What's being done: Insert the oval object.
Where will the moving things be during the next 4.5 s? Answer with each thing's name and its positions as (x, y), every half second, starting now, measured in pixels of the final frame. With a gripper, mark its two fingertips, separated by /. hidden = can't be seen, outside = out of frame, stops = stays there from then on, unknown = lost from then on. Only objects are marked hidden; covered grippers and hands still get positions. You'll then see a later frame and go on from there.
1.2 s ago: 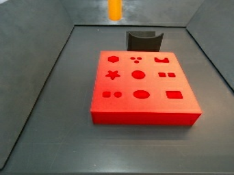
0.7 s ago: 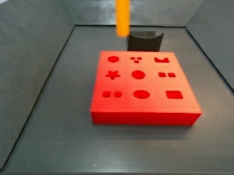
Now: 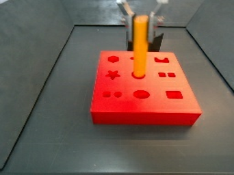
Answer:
orange oval peg: (140, 46) (144, 52) (147, 58) (147, 63) (145, 67) (145, 70) (144, 72) (144, 75) (142, 80) (136, 88)
red board with shaped holes: (143, 88) (143, 88) (143, 88) (143, 88) (143, 88) (143, 88) (143, 88) (143, 88) (141, 88) (136, 88)
gripper: (150, 38)/(129, 37) (163, 46)/(143, 42) (160, 53)/(144, 46) (152, 63)/(142, 53) (147, 66)/(144, 55) (149, 67)/(148, 57) (147, 75)/(147, 63) (145, 77)/(145, 65) (145, 81)/(146, 69) (130, 93)/(132, 81)

